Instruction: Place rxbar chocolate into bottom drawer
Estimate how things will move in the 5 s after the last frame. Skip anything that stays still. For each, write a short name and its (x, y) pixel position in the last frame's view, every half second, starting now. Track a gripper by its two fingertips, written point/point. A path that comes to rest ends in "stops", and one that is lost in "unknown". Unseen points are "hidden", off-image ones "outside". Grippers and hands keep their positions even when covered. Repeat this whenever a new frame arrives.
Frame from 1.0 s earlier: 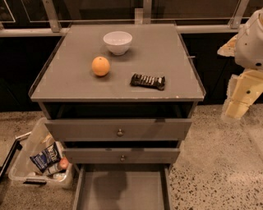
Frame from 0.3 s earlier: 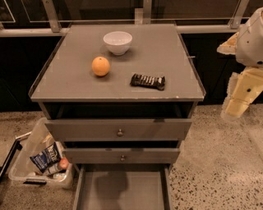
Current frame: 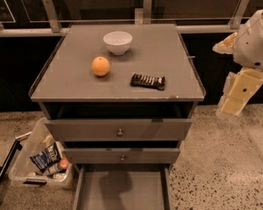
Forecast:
robot gripper with tan fingers: (221, 116)/(213, 49) (208, 110)/(202, 48) (192, 102)/(188, 48) (191, 102)/(187, 48) (182, 101)/(180, 50) (171, 98)/(171, 52) (164, 94)/(164, 52) (159, 92)/(160, 54) (156, 92)/(157, 57) (154, 92)/(155, 60) (152, 88)/(153, 66)

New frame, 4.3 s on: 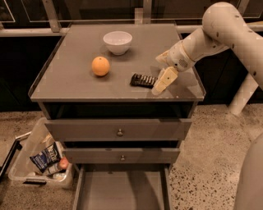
black rxbar chocolate bar: (148, 82) (147, 81) (147, 80) (147, 80) (148, 80) (149, 81) (153, 81) (161, 84) (170, 92) (161, 128) (145, 188)
robot gripper with tan fingers: (155, 93)/(156, 59) (153, 89)/(154, 64) (151, 86)/(152, 69) (150, 84)/(151, 73) (151, 85)/(152, 73) (151, 85)/(152, 74) (156, 85)/(157, 73) (165, 89)/(166, 76) (174, 99)/(176, 84) (177, 114)/(177, 107) (175, 130)/(175, 126)

